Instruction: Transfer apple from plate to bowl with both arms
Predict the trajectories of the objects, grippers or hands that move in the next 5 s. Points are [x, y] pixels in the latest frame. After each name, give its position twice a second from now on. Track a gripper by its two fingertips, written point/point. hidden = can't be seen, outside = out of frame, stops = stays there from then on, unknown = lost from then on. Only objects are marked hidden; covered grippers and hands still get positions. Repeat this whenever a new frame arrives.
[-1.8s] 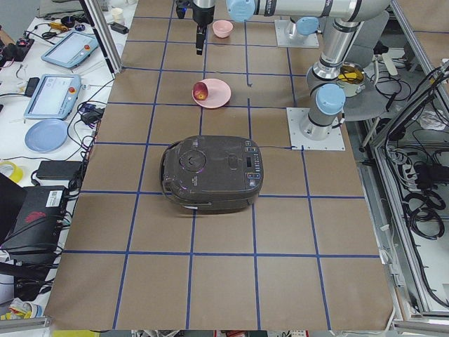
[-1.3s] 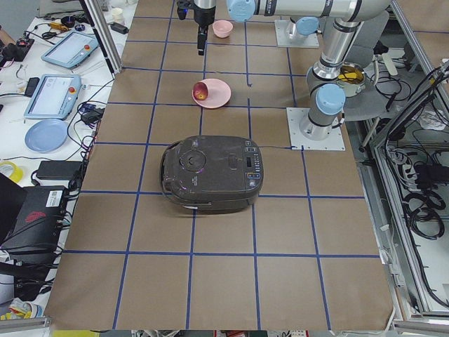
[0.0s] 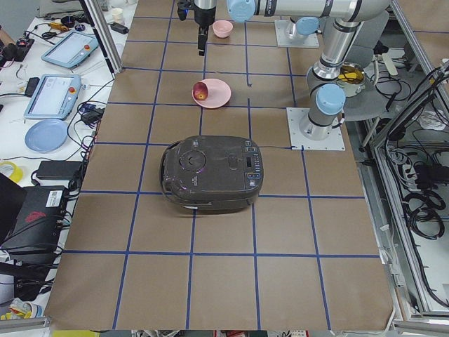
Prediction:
robot's left gripper: [202, 57]/[204, 43] [202, 55]/[204, 42] [203, 56]/[205, 42] [205, 56]/[207, 43] [199, 64]/[200, 51] [197, 78]/[198, 65] [194, 90]/[195, 77] [195, 96]/[196, 83] [199, 99]/[199, 87] [200, 98]/[200, 89] [197, 95]/[197, 86]
robot's right gripper: outside outside outside outside [211, 1]/outside [220, 16]/[220, 10] [223, 27]/[222, 20] [224, 30]/[224, 25] [226, 28]/[226, 28] [225, 29]/[225, 28] [223, 41]/[223, 41]

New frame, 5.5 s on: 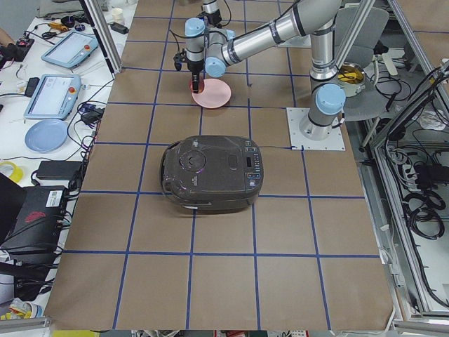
red apple: [196, 85] [198, 77] [207, 64] [215, 51] [217, 46] [220, 40] [219, 40] [219, 43] [219, 46] stops
robot's left gripper: [196, 93]/[197, 84] [198, 87]/[197, 78] [206, 75]/[204, 66] [217, 59]/[216, 50] [222, 53]/[221, 44] [220, 50]/[219, 41] [218, 49]/[217, 40] [219, 53]/[218, 44] [218, 53]/[217, 44] [216, 53]/[216, 41] [208, 54]/[208, 43]
robot's right gripper: [223, 48]/[223, 48] [219, 46]/[222, 41] [211, 25]/[215, 18] [207, 4]/outside outside outside outside outside outside outside outside

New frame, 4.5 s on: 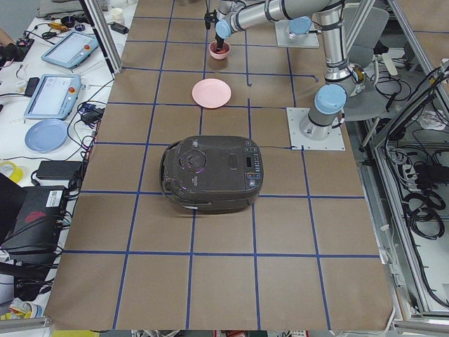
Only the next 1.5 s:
robot's left gripper: [217, 53]/[216, 41] [208, 54]/[208, 43] [202, 57]/[203, 44] [207, 55]/[209, 41]

